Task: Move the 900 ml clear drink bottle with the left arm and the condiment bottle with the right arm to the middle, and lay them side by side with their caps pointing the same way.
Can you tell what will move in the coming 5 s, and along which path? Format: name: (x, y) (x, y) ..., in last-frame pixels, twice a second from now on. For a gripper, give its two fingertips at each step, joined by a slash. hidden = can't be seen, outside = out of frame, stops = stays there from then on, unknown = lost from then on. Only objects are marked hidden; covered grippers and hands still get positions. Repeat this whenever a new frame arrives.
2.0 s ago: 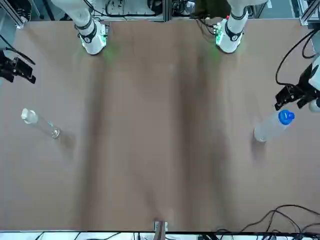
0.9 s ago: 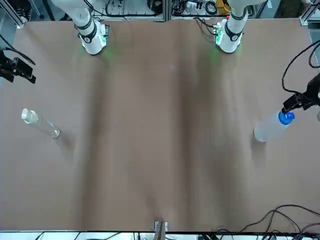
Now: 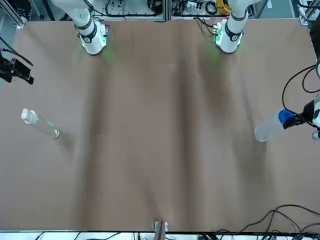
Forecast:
small clear bottle with white cap: (41, 124) (41, 124) (41, 124) (41, 124) (41, 124) (41, 124) (41, 124) (41, 124) (41, 124) (49, 123) (65, 119)
large translucent bottle with blue cap: (273, 126) (273, 126) (273, 126) (273, 126) (273, 126) (273, 126) (273, 126) (273, 126) (273, 126) (268, 130) (250, 127)
left gripper: (33, 83)/(30, 71) (22, 89)/(19, 79) (18, 96)/(15, 89) (19, 104)/(18, 99) (26, 111)/(25, 106) (28, 113)/(27, 108) (30, 115)/(29, 110) (31, 117)/(31, 112) (31, 117)/(31, 112) (37, 114)/(36, 109) (57, 111)/(57, 107)
right gripper: (285, 128)/(286, 121) (282, 126)/(284, 119) (287, 123)/(289, 114) (290, 121)/(290, 112) (283, 121)/(285, 113) (281, 121)/(283, 112) (279, 120)/(281, 112) (278, 120)/(280, 112) (278, 120)/(280, 112) (274, 126)/(275, 118) (256, 127)/(257, 120)

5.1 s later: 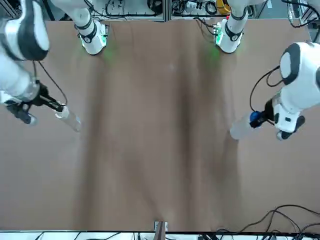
small clear bottle with white cap: (68, 119) (102, 114) (130, 108) (145, 109) (153, 109) (153, 116) (153, 121) (151, 124) stops
large translucent bottle with blue cap: (246, 125) (232, 129) (220, 135) (210, 134) (204, 131) (206, 134) stops
left gripper: (62, 111)/(62, 106) (96, 104)/(98, 100) (126, 98)/(128, 95) (144, 100)/(145, 96) (153, 103)/(154, 98) (153, 109)/(154, 104) (153, 115)/(154, 111) (151, 118)/(152, 113) (151, 119)/(153, 115) (154, 122)/(152, 113) (154, 123)/(152, 112)
right gripper: (251, 127)/(253, 120) (239, 134)/(239, 123) (231, 142)/(229, 127) (221, 141)/(219, 125) (213, 139)/(211, 124) (215, 142)/(213, 126) (216, 143)/(214, 127) (218, 145)/(215, 126) (222, 143)/(220, 125) (227, 138)/(227, 128) (221, 136)/(223, 125)

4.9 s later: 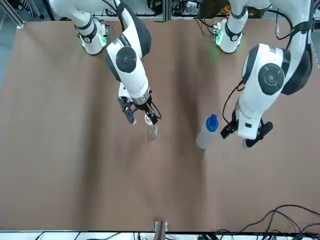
left gripper: (154, 124)/(151, 113) (153, 119)/(152, 110) (152, 108)/(155, 102) (149, 103)/(156, 98) (140, 104)/(149, 101) (135, 112)/(141, 111) (138, 118)/(141, 114) (144, 122)/(145, 114) (150, 125)/(149, 115) (152, 125)/(150, 115) (153, 125)/(151, 116)
right gripper: (223, 138)/(225, 128) (213, 127)/(215, 116) (217, 124)/(215, 114) (216, 126)/(212, 115) (214, 127)/(208, 116) (211, 128)/(204, 119) (212, 129)/(205, 120) (213, 129)/(205, 121) (214, 129)/(206, 121) (215, 131)/(206, 121) (216, 132)/(206, 122)

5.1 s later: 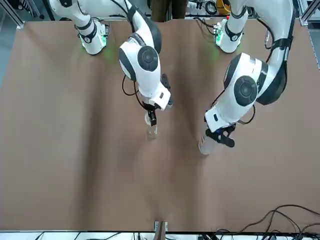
small clear bottle with white cap: (151, 125) (151, 125) (150, 124) (150, 123) (151, 123) (152, 123) (153, 124) (156, 125) (161, 126) (162, 134) (162, 139)
large translucent bottle with blue cap: (210, 139) (210, 137) (211, 136) (212, 145) (209, 147) stops
left gripper: (154, 125)/(151, 116) (154, 124)/(152, 116) (154, 121)/(151, 114) (153, 121)/(151, 113) (150, 120)/(151, 113) (147, 118)/(152, 114) (148, 115)/(154, 114) (151, 115)/(158, 114) (155, 116)/(162, 116) (157, 124)/(164, 123) (156, 130)/(163, 129)
right gripper: (216, 133)/(206, 122) (212, 131)/(204, 124) (209, 136)/(212, 125) (214, 147)/(214, 135) (214, 151)/(213, 138) (214, 152)/(213, 138) (214, 153)/(213, 138) (215, 154)/(214, 137) (218, 152)/(217, 137) (226, 143)/(223, 136) (234, 140)/(233, 132)

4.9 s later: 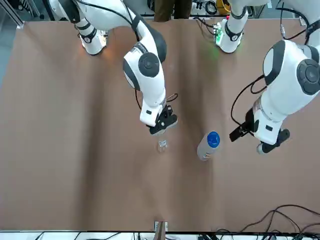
left gripper: (157, 130)/(163, 129) (156, 130)/(163, 129) (155, 131)/(162, 130) (155, 132)/(162, 131) (155, 132)/(163, 131) (153, 133)/(165, 130) (150, 134)/(165, 128) (139, 127)/(154, 120) (107, 116)/(113, 105) (57, 104)/(57, 93) (36, 81)/(34, 68)
right gripper: (232, 141)/(231, 134) (245, 134)/(244, 123) (267, 118)/(267, 105) (284, 109)/(284, 95) (288, 108)/(288, 94) (285, 108)/(286, 94) (282, 110)/(282, 97) (281, 111)/(281, 98) (278, 110)/(278, 98) (277, 110)/(277, 97) (274, 112)/(274, 100)

